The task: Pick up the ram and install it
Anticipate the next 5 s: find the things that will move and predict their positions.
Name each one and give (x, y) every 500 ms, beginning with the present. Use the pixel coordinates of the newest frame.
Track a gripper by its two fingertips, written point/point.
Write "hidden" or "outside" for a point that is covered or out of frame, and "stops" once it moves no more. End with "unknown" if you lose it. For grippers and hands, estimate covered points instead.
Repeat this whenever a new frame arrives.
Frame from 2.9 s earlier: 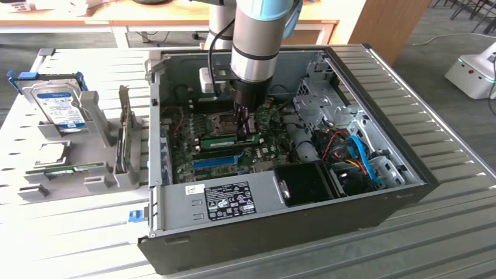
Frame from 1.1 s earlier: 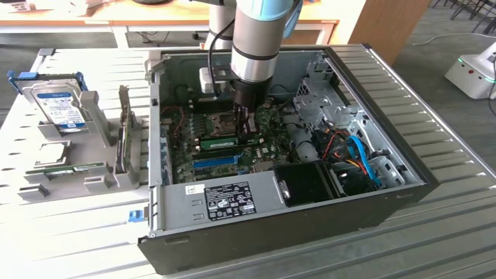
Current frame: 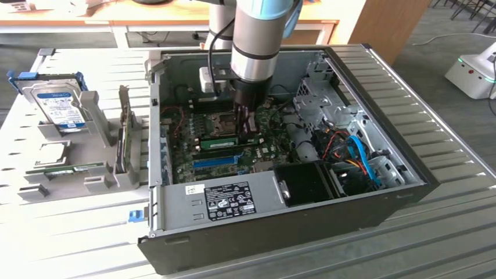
black robot gripper: (243, 144)/(239, 136) (243, 143)/(239, 134) (244, 140)/(239, 132) (244, 137)/(239, 130) (245, 135)/(239, 129) (245, 133)/(240, 127) (245, 132)/(240, 126) (245, 130)/(240, 125) (246, 128)/(240, 123) stops

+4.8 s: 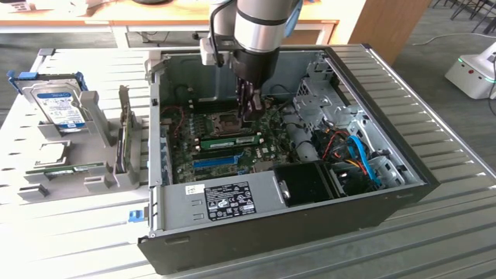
black robot gripper: (246, 126)/(241, 122) (247, 124)/(241, 121) (247, 122)/(241, 119) (248, 120)/(241, 117) (248, 118)/(242, 115) (249, 115)/(242, 114) (249, 112)/(243, 112) (249, 109)/(243, 109) (250, 106)/(243, 107) stops

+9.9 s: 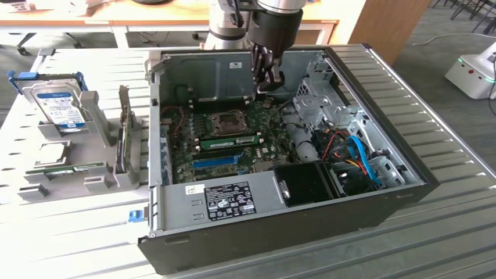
black robot gripper: (260, 99)/(254, 102) (263, 99)/(258, 102) (265, 99)/(260, 102) (267, 99)/(262, 102) (267, 100)/(262, 102) (267, 101)/(261, 103) (267, 102)/(261, 104) (267, 104)/(261, 106) (267, 107)/(261, 109) stops

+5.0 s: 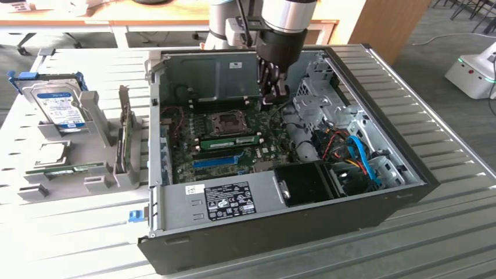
black robot gripper: (266, 110)/(260, 112) (265, 112)/(260, 113) (265, 113)/(260, 114) (265, 114)/(260, 115) (264, 116)/(260, 116) (264, 117)/(260, 118) (264, 119)/(260, 119) (263, 120)/(260, 120) (263, 122)/(259, 121) stops

